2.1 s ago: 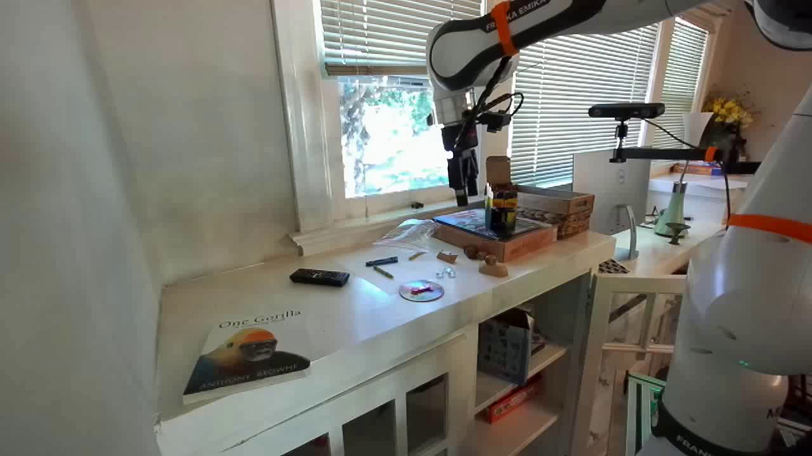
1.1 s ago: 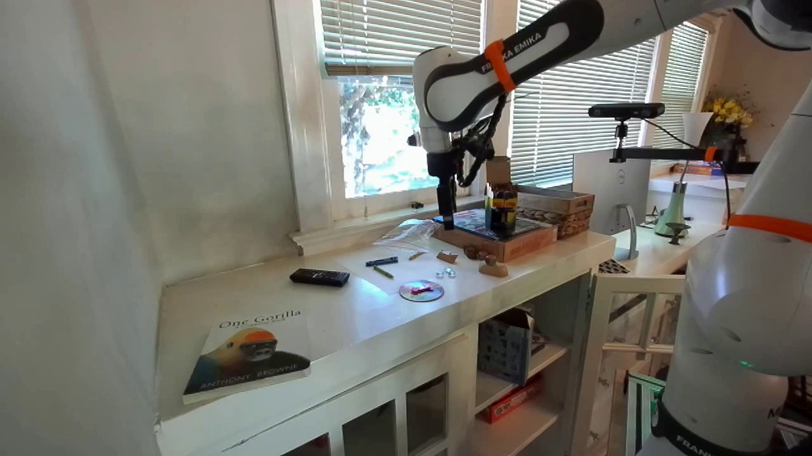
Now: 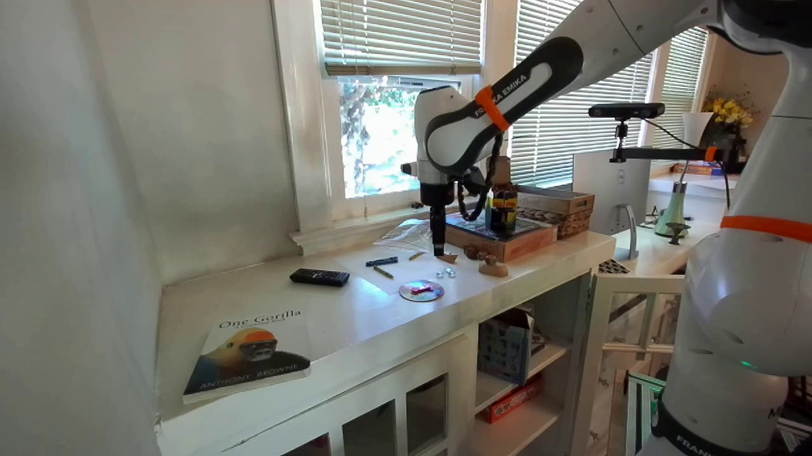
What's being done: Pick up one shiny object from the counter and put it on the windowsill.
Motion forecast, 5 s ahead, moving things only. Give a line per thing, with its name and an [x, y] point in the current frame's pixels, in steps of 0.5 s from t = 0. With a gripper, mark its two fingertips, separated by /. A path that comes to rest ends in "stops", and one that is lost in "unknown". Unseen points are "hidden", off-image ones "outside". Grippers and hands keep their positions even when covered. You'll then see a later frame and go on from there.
small shiny clear gem: [439, 275] [439, 275] [439, 275] [439, 275] [439, 275] hidden hidden hidden [438, 210] [431, 198] [424, 185]
gripper: [438, 236]/[439, 254] [434, 253]/[437, 271] [436, 265]/[438, 275] [434, 267]/[436, 277] [436, 270]/[437, 278] [439, 271]/[440, 277] [439, 272]/[440, 276] [444, 255]/[444, 259] [438, 207]/[437, 209] [432, 180]/[429, 183] [424, 179]/[420, 182]

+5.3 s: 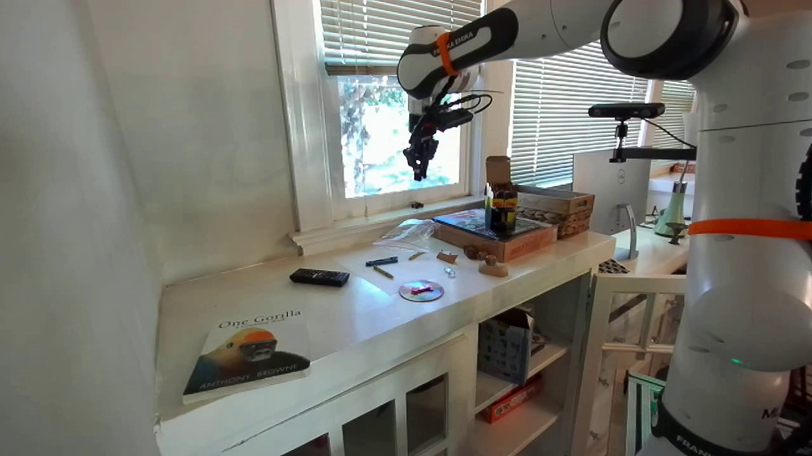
small shiny clear gem: [420, 177] [410, 179] [400, 181] [394, 190] [391, 200] [390, 206] stops
gripper: [423, 178]/[419, 180] [413, 174]/[409, 176] [404, 181]/[400, 183] [397, 191]/[393, 193] [395, 201]/[390, 203] [393, 207]/[388, 208] [392, 210]/[387, 211] [392, 211]/[387, 212] [393, 209]/[384, 212] [399, 197]/[379, 204] [406, 186]/[385, 193]

